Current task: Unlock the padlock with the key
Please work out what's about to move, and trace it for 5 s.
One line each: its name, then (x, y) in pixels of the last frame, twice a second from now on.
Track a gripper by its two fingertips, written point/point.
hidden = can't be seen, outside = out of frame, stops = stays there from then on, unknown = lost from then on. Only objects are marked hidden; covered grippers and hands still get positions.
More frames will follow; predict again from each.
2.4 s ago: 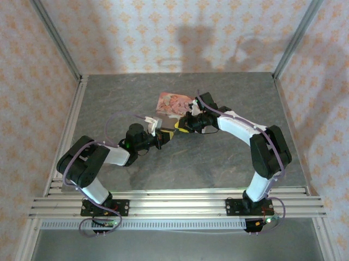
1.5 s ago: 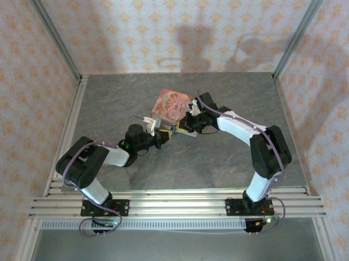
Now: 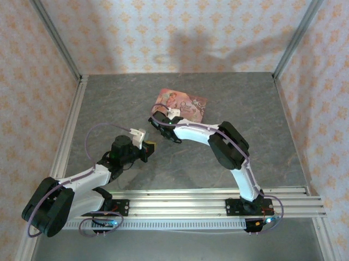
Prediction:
robot's left gripper: (155, 144)/(155, 144) (155, 144)/(155, 144) (156, 148)/(156, 148) (162, 143)/(162, 143) (163, 144)/(163, 144) (161, 144)/(161, 144) (161, 145)/(161, 145) (160, 146)/(160, 146) (160, 146)/(160, 146) (162, 146)/(162, 146) (165, 141)/(165, 141)
robot's right gripper: (169, 128)/(178, 129) (171, 124)/(174, 124) (177, 127)/(179, 127) (178, 131)/(178, 131) (178, 129)/(182, 130) (170, 130)/(180, 131) (171, 126)/(180, 127) (174, 125)/(180, 126) (177, 124)/(180, 125) (175, 130)/(178, 130) (174, 131)/(176, 131)

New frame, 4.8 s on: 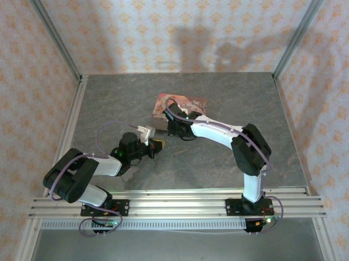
robot's left gripper: (164, 142)/(164, 142) (165, 140)/(165, 140) (169, 136)/(169, 136) (169, 136)/(169, 136) (168, 134)/(168, 134) stops

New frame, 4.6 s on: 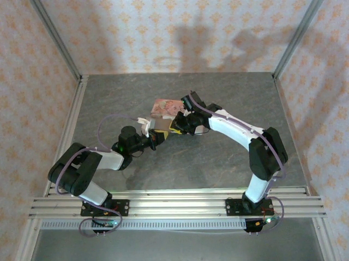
pink illustrated box: (178, 116) (178, 116) (179, 115) (180, 115) (180, 115) (181, 116) (181, 116) (182, 117) (183, 118) (185, 119) (186, 121)
robot's left gripper: (167, 133)/(167, 133) (168, 132)/(168, 132) (168, 131)/(168, 131) (169, 131)/(169, 131) (170, 131)/(170, 131) (170, 132)/(170, 132) (170, 133)/(170, 133) (172, 133)/(172, 133) (174, 133)/(174, 133) (175, 138)/(175, 138) (178, 145)/(178, 145)
robot's right gripper: (172, 129)/(174, 130) (173, 127)/(174, 129) (173, 127)/(175, 128) (174, 127)/(175, 128) (174, 127)/(176, 128) (174, 127)/(176, 128) (175, 128)/(176, 129) (176, 130)/(177, 131) (177, 131)/(178, 132) (177, 134)/(179, 135) (180, 139)/(182, 140)

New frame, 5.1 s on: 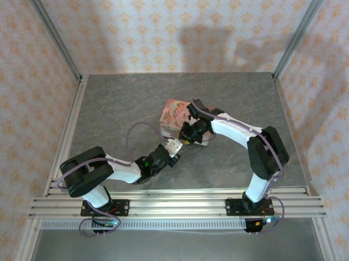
pink illustrated box: (186, 121) (187, 120) (187, 118) (187, 118) (187, 118) (187, 118) (187, 118) (190, 118) (194, 119) (197, 120) (205, 122)
robot's left gripper: (178, 145)/(178, 145) (178, 144)/(182, 147) (166, 141)/(171, 143) (162, 142)/(167, 144) (161, 142)/(166, 144) (160, 142)/(165, 144) (159, 142)/(164, 144) (159, 142)/(164, 144) (161, 137)/(166, 139) (161, 137)/(166, 139) (165, 131)/(170, 132)
robot's right gripper: (180, 140)/(182, 141) (180, 140)/(181, 140) (181, 139)/(181, 139) (182, 142)/(185, 142) (181, 142)/(186, 144) (179, 141)/(184, 142) (180, 139)/(182, 140) (187, 143)/(188, 143) (196, 148)/(197, 148) (198, 145)/(199, 145) (201, 144)/(202, 144)

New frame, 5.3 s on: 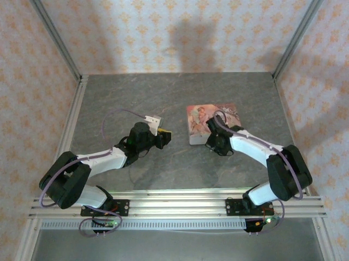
pink illustrated box: (214, 123) (194, 124) (174, 125) (167, 124) (169, 122) (170, 122) stops
robot's left gripper: (166, 131)/(171, 133) (165, 133)/(170, 134) (136, 129)/(142, 129) (135, 132)/(141, 131) (145, 130)/(151, 130) (148, 133)/(154, 133) (151, 131)/(157, 131) stops
robot's right gripper: (213, 146)/(214, 147) (201, 139)/(202, 139) (173, 141)/(174, 141) (178, 147)/(179, 147) (179, 145)/(181, 145) (186, 145)/(192, 145) (182, 149)/(187, 148) (180, 147)/(185, 146) (177, 145)/(182, 143) (179, 144)/(180, 144) (182, 145)/(182, 145)

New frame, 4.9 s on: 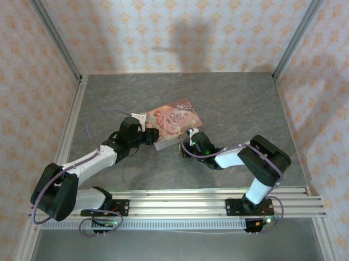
pink illustrated box: (172, 123) (173, 122) (174, 122) (176, 121) (177, 121) (177, 121) (178, 121) (179, 122) (181, 122) (183, 122) (186, 121)
robot's left gripper: (152, 131)/(158, 131) (152, 131)/(158, 131) (152, 131)/(158, 131) (154, 129)/(160, 130) (156, 129)/(162, 130) (157, 130)/(162, 130) (156, 128)/(161, 129) (156, 129)/(161, 129) (164, 126)/(170, 126) (166, 125)/(172, 125) (168, 123)/(173, 124)
robot's right gripper: (181, 145)/(182, 145) (182, 144)/(183, 144) (182, 144)/(183, 144) (182, 141)/(182, 141) (183, 136)/(184, 136) (184, 140)/(184, 140) (192, 142)/(193, 143) (194, 139)/(195, 139) (196, 140)/(197, 140) (196, 141)/(196, 142) (198, 139)/(198, 140)

